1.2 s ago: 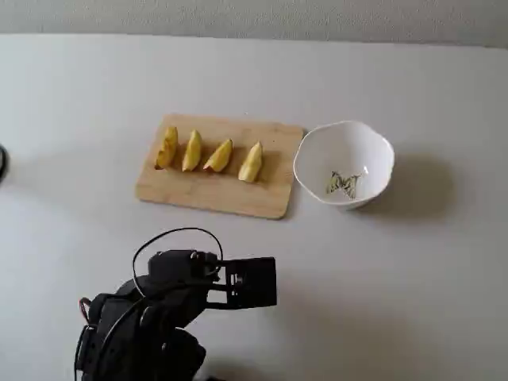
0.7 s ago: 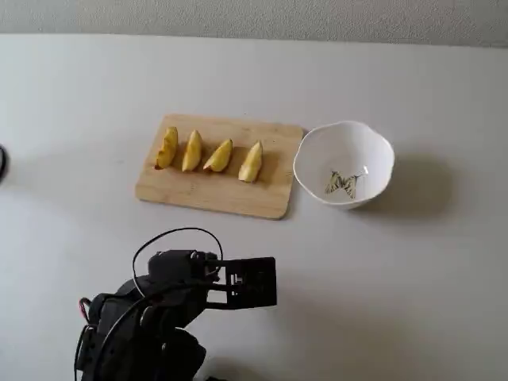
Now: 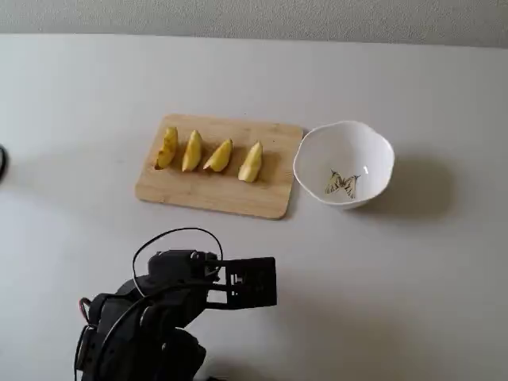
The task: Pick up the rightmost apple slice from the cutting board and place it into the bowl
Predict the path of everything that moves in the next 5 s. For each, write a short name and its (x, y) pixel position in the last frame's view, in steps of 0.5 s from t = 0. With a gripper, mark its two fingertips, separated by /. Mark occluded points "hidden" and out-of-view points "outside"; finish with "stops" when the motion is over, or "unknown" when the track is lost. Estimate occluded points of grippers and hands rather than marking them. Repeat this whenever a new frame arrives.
pale yellow apple slice: (251, 163) (251, 163) (251, 163) (251, 163) (251, 163) (251, 163) (251, 163) (255, 156) (261, 145) (278, 137) (325, 158)
black robot gripper: (179, 314)/(175, 310) (179, 314)/(174, 309) (179, 313)/(174, 308) (181, 297)/(176, 292) (195, 254)/(187, 248) (239, 170)/(221, 160) (257, 169)/(233, 160) (266, 163)/(243, 153) (270, 152)/(251, 141) (284, 144)/(269, 132) (320, 151)/(303, 136)

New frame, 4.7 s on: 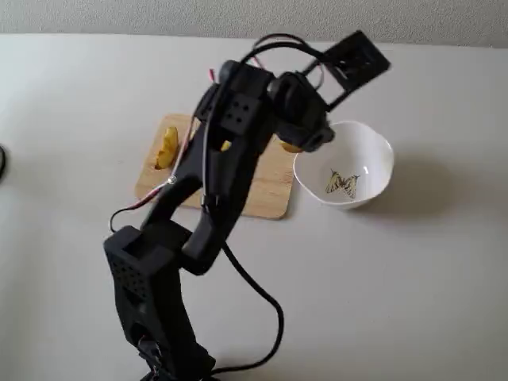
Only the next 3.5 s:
pale yellow apple slice: (299, 137) (342, 172) (344, 186) stops
black robot gripper: (306, 145)/(291, 132) (330, 156)/(310, 139) (274, 129)/(260, 116) (102, 223)/(90, 208) (148, 295)/(141, 287) (175, 312)/(170, 307) stops

